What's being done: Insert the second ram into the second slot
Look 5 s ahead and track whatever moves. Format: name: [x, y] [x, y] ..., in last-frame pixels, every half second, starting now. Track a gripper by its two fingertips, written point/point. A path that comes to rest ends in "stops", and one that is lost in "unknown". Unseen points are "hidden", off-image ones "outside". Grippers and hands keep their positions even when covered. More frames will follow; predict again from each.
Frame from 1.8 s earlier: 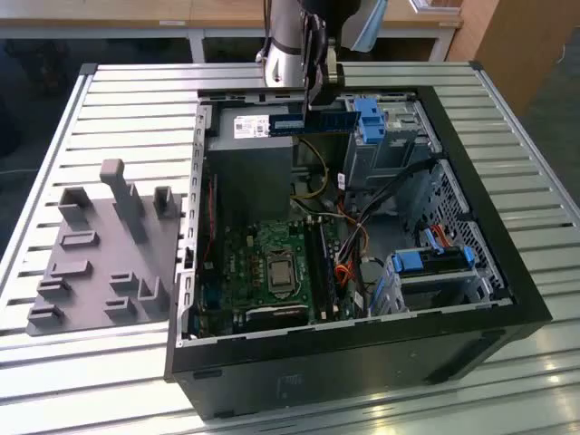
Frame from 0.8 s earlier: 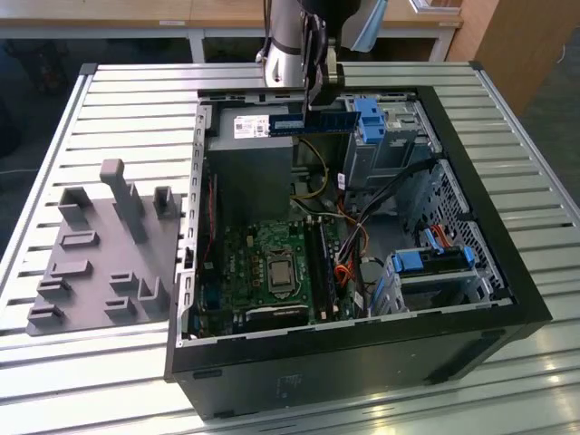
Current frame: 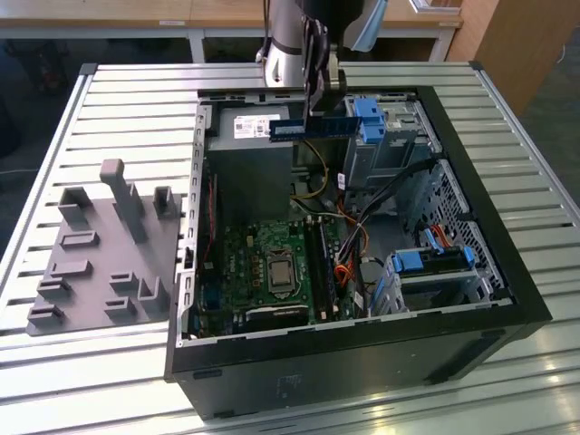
blue RAM stick: [314, 130] [315, 132] [316, 135] [317, 138] stops
black robot gripper: [314, 130]/[314, 127] [314, 134]/[314, 130] [314, 137]/[314, 133] [315, 140]/[315, 137] [315, 144]/[315, 140] stops

